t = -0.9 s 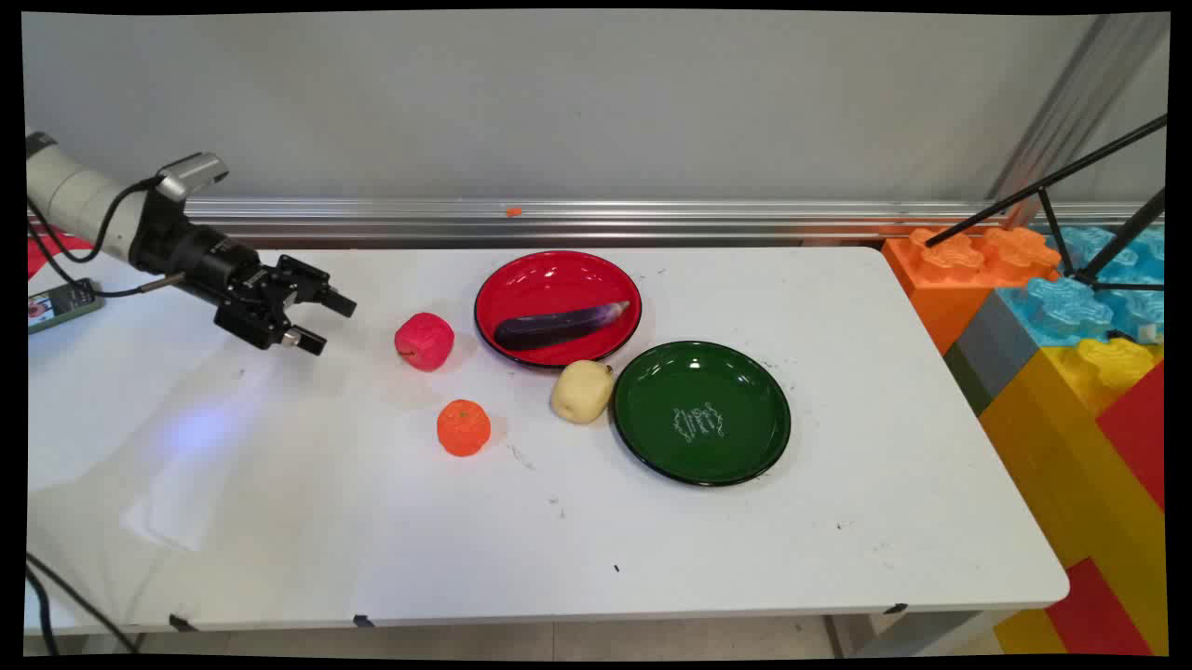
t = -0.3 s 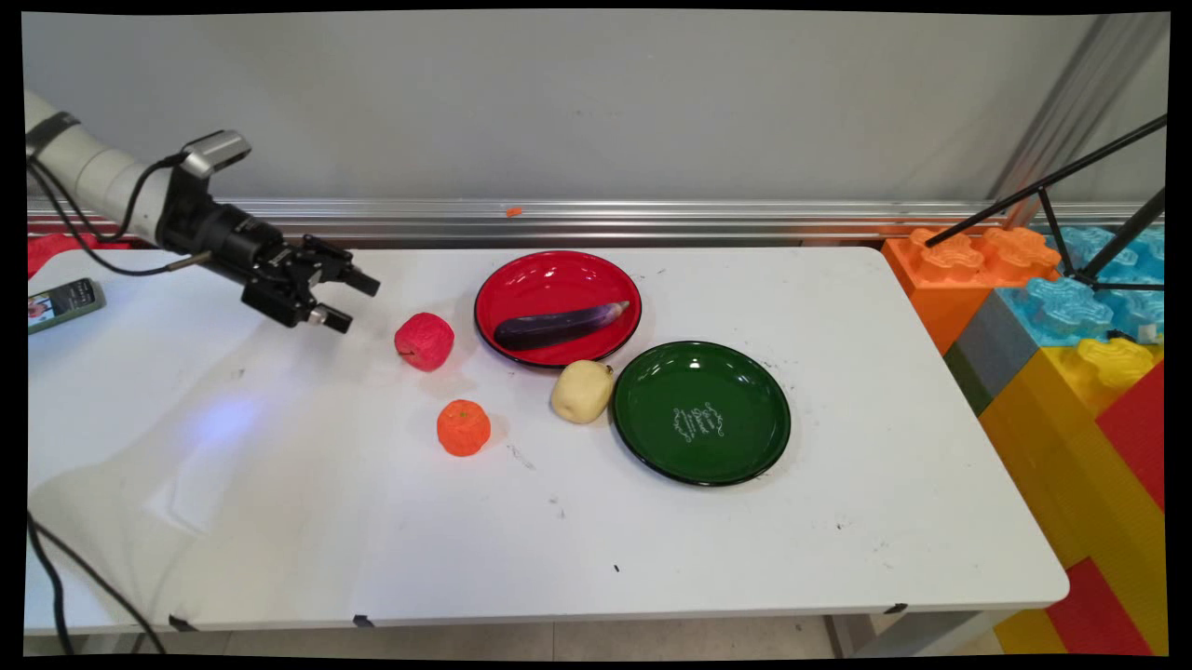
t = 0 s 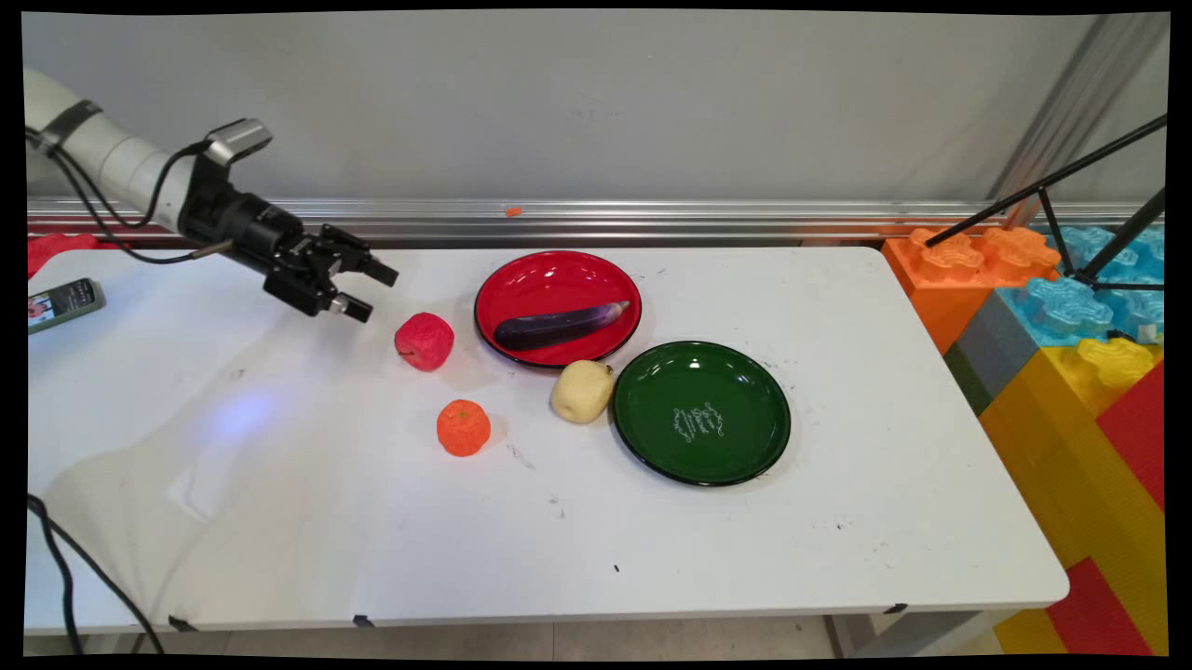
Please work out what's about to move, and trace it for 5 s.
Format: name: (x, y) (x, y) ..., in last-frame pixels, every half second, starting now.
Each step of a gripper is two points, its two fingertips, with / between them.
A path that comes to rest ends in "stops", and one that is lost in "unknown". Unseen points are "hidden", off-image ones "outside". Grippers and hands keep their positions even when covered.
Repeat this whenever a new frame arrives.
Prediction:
purple eggplant: (561, 328) (561, 328) (561, 328) (561, 328) (561, 328) (561, 328) (561, 328) (561, 325) (566, 320) (566, 303) (559, 298)
black two-finger gripper: (369, 314)/(397, 279) (406, 316)/(428, 281) (452, 313)/(466, 279) (490, 323)/(500, 288) (508, 332)/(520, 296) (521, 339)/(537, 302) (534, 344)/(548, 305) (552, 340)/(559, 313) (555, 331)/(563, 311) (555, 314)/(561, 295) (543, 309)/(550, 288)

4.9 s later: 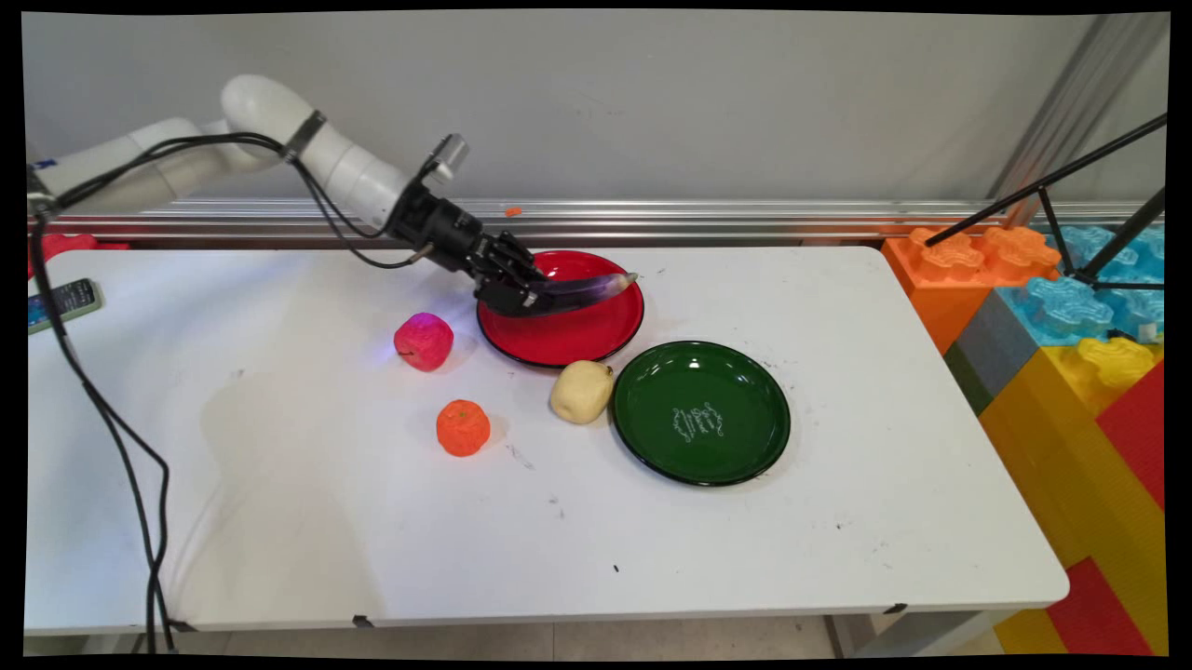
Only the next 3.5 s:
purple eggplant: (564, 294) (526, 323) (487, 351) (449, 380) (420, 408) (411, 429) (421, 443) (428, 460)
black two-finger gripper: (549, 305)/(555, 285) (505, 333)/(515, 311) (461, 361)/(475, 336) (420, 390)/(439, 364) (392, 417)/(415, 390) (383, 435)/(406, 409) (395, 450)/(415, 423) (402, 468)/(422, 440)

